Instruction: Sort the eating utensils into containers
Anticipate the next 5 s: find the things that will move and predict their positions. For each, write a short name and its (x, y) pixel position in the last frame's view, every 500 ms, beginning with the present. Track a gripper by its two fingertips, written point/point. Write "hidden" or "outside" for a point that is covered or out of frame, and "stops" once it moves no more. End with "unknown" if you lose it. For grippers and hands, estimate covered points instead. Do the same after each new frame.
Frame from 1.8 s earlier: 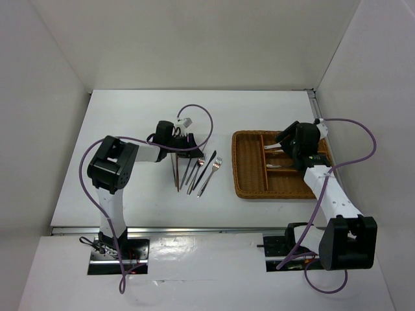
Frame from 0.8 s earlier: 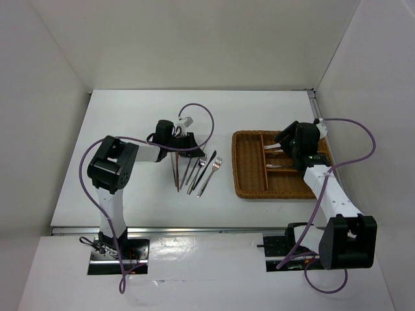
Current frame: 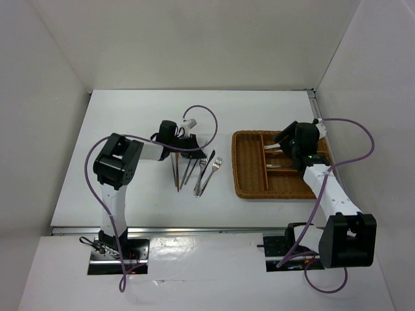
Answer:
silver fork: (200, 176) (205, 176) (208, 161) (213, 160) (226, 155) (259, 143) (287, 155) (289, 162) stops
robot's left gripper: (205, 156)/(206, 156) (205, 155)/(206, 155) (205, 134)/(205, 134) (211, 136)/(211, 136) (210, 133)/(212, 134) (196, 126)/(209, 129) (195, 138)/(207, 140) (195, 142)/(207, 144) (201, 151)/(211, 154) (210, 170)/(218, 174) (212, 166)/(220, 170)
robot's right gripper: (276, 136)/(286, 147) (268, 133)/(279, 141) (218, 149)/(233, 147) (203, 158)/(217, 152) (213, 152)/(213, 152) (264, 138)/(264, 139) (292, 155)/(292, 156) (290, 163)/(290, 166) (289, 148)/(293, 159) (286, 131)/(295, 143) (284, 133)/(294, 144)

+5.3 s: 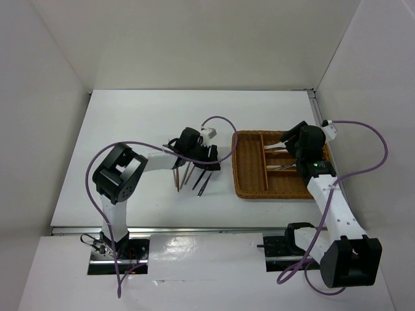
silver fork: (209, 177) (209, 177) (212, 177) (212, 178) (207, 172) (208, 159) (211, 151) (212, 153) (237, 147) (282, 151) (290, 158)
robot's left gripper: (212, 166)/(220, 169) (210, 172)/(218, 175) (212, 174)/(215, 175) (217, 173)/(218, 173) (208, 171)/(209, 172) (211, 152)/(212, 152) (211, 146)/(212, 146) (212, 149)/(213, 149) (193, 141)/(209, 138) (179, 145)/(194, 141) (182, 148)/(197, 144)
robot's right gripper: (284, 134)/(295, 145) (284, 135)/(294, 147) (284, 136)/(295, 148) (278, 136)/(290, 146) (252, 139)/(263, 142) (214, 163)/(226, 159) (208, 164)/(220, 160) (209, 157)/(210, 157) (226, 152)/(226, 152) (286, 148)/(286, 148) (290, 157)/(290, 157)

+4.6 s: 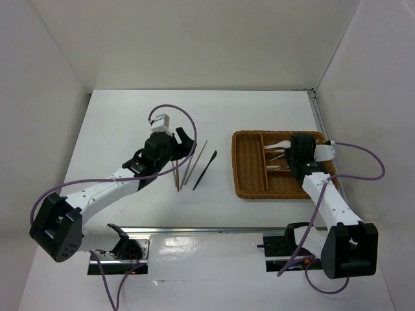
silver fork: (292, 152) (290, 160) (288, 164) stops
robot's left gripper: (180, 146)/(195, 142) (182, 148)/(197, 144) (183, 149)/(198, 145) (183, 150)/(198, 148) (182, 152)/(196, 152) (192, 157)/(202, 158) (194, 170)/(204, 173) (198, 171)/(208, 174) (200, 171)/(207, 173) (205, 169)/(207, 170) (199, 169)/(200, 169)
robot's right gripper: (291, 152)/(291, 152) (290, 158)/(290, 158) (289, 162)/(289, 162) (286, 147)/(289, 159) (284, 125)/(294, 139) (273, 130)/(286, 141) (274, 131)/(289, 142) (276, 132)/(291, 144) (277, 133)/(293, 145) (277, 133)/(293, 145) (262, 138)/(278, 145)

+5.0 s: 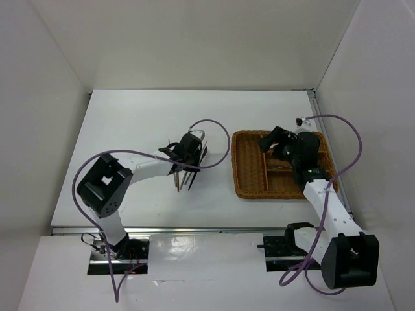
black knife: (198, 168) (202, 149) (208, 152) (220, 149) (250, 146) (282, 146) hidden (292, 184) (291, 187) stops
robot's left gripper: (198, 167)/(199, 167) (202, 148)/(203, 148) (207, 151)/(208, 151) (210, 151)/(211, 151) (199, 150)/(210, 149) (181, 146)/(194, 143) (180, 152)/(194, 150) (179, 154)/(193, 152) (169, 156)/(183, 154) (173, 162)/(182, 162) (176, 164)/(183, 164)
robot's right gripper: (258, 140)/(273, 146) (216, 161)/(230, 158) (205, 161)/(220, 157) (208, 158)/(212, 157) (229, 151)/(230, 151) (287, 156)/(288, 158) (292, 180)/(292, 182) (289, 178)/(290, 186) (283, 154)/(287, 165) (270, 150)/(278, 159) (270, 149)/(278, 158)

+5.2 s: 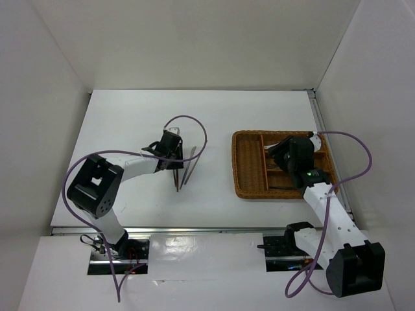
copper knife: (177, 170) (177, 170) (177, 170) (179, 170) (184, 153) (188, 142) (192, 141) (202, 145) (250, 149) (294, 160) (289, 180)
robot's left gripper: (175, 165)/(182, 164) (174, 165)/(180, 164) (175, 164)/(179, 164) (181, 164)/(182, 164) (184, 159)/(184, 159) (196, 145)/(196, 145) (197, 145)/(197, 145) (200, 147)/(200, 147) (182, 140)/(195, 141) (178, 149)/(192, 150) (179, 151)/(193, 152)
robot's right gripper: (270, 149)/(278, 158) (269, 149)/(278, 158) (270, 148)/(278, 157) (267, 147)/(275, 156) (238, 149)/(247, 152) (198, 168)/(209, 163) (199, 159)/(212, 151) (200, 152)/(202, 151) (233, 141)/(235, 142) (287, 170)/(288, 171) (290, 180)/(291, 181)

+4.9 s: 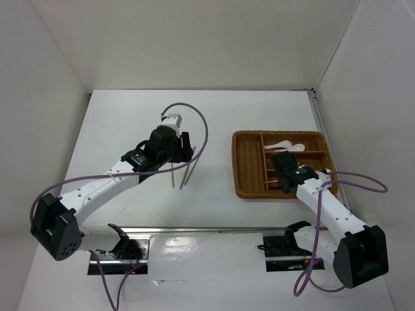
silver knife: (188, 168) (188, 168) (188, 168) (188, 168) (188, 168) (188, 168) (187, 167) (185, 166) (187, 161) (194, 146) (199, 151)
robot's left gripper: (179, 151)/(193, 152) (180, 154)/(194, 155) (181, 155)/(194, 156) (182, 157)/(195, 158) (179, 162)/(193, 163) (179, 169)/(189, 169) (182, 167)/(188, 167) (185, 165)/(186, 165) (185, 162)/(187, 162) (193, 148)/(194, 148) (199, 149)/(200, 149)
robot's right gripper: (290, 179)/(291, 181) (293, 180)/(293, 182) (296, 182)/(296, 185) (291, 172)/(296, 188) (274, 143)/(288, 156) (258, 145)/(274, 154) (258, 144)/(274, 152) (259, 143)/(275, 152) (233, 147)/(248, 149) (200, 165)/(214, 157) (194, 167)/(208, 160)

